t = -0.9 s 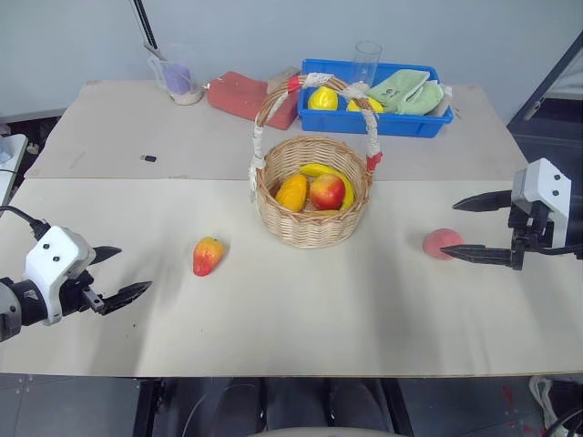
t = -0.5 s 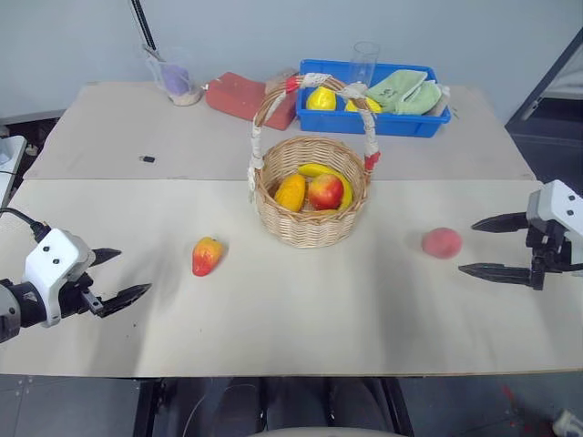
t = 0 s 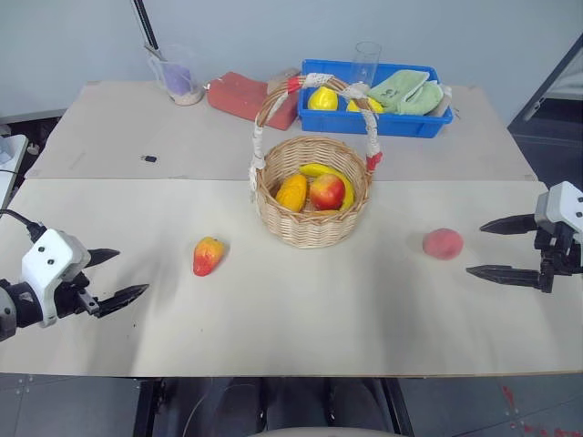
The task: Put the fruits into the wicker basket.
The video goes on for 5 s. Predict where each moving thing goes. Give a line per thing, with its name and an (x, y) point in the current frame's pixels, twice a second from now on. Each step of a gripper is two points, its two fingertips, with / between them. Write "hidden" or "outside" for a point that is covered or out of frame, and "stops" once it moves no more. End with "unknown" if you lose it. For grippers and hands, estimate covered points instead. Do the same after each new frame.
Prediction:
red-yellow mango: (208, 256) (208, 254) (208, 253) (229, 221) (298, 194) (314, 197) stops
pink peach: (443, 244) (443, 244) (443, 244) (443, 244) (443, 244) (443, 244) (447, 245) (410, 236) (334, 209) (288, 193) (288, 193)
left gripper: (120, 252)/(149, 285) (154, 247)/(179, 273) (188, 242)/(210, 260) (228, 208)/(253, 228) (293, 154)/(319, 191) (303, 184)/(317, 232) (298, 208)/(308, 257) (253, 208)/(267, 256) (241, 197)/(259, 243) (237, 190)/(259, 234) (242, 191)/(263, 236)
right gripper: (479, 229)/(465, 269) (449, 219)/(439, 266) (419, 209)/(413, 262) (411, 201)/(406, 257) (432, 194)/(416, 245) (456, 209)/(432, 245) (446, 231)/(429, 259) (410, 218)/(397, 245) (350, 187)/(333, 224) (332, 172)/(314, 214) (362, 152)/(341, 175)

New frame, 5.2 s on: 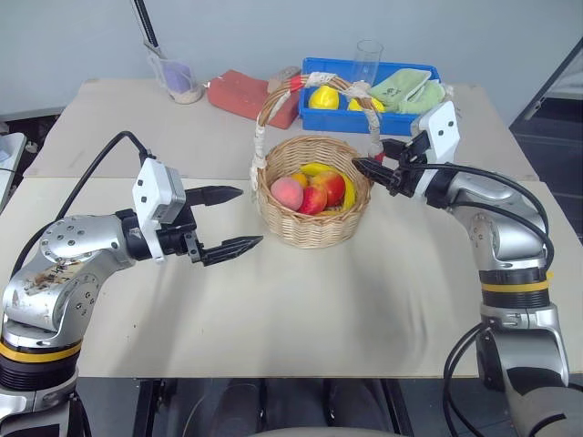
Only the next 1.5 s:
red-yellow mango: (314, 198) (315, 198) (395, 173) (400, 172)
pink peach: (288, 193) (288, 190) (383, 144) (384, 143)
wicker basket: (314, 180) (319, 178) (407, 155) (412, 155)
left gripper: (244, 192)/(264, 237) (248, 188)/(267, 235) (255, 183)/(273, 231) (183, 214)/(210, 248)
right gripper: (373, 144)/(352, 160) (375, 151)/(363, 157) (465, 148)/(453, 150) (487, 178)/(451, 203)

